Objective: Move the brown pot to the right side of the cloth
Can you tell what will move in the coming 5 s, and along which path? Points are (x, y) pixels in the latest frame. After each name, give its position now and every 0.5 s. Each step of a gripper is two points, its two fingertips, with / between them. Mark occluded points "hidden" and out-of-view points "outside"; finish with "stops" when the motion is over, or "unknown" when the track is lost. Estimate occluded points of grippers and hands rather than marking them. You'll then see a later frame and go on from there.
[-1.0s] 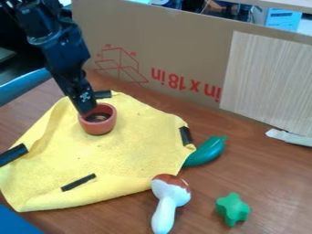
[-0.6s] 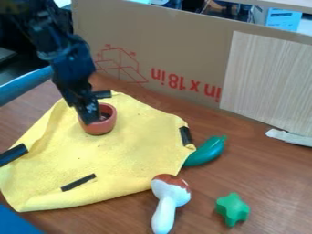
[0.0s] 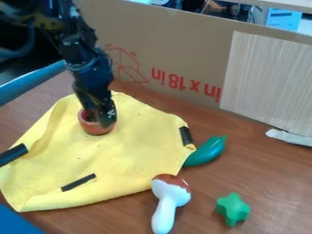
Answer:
brown clay pot: (97, 119) (97, 119) (96, 119) (95, 120) (95, 122) (116, 115) (147, 130) (178, 146) (208, 162) (211, 170) (215, 177)
black robot gripper: (109, 126)/(91, 118) (113, 129)/(92, 121) (110, 129)/(96, 123) (107, 130)/(100, 125) (106, 132)/(99, 127) (124, 128)/(119, 121) (154, 145)/(149, 138) (184, 162)/(179, 154) (214, 179)/(209, 171) (216, 188)/(211, 179) (217, 198)/(213, 187)

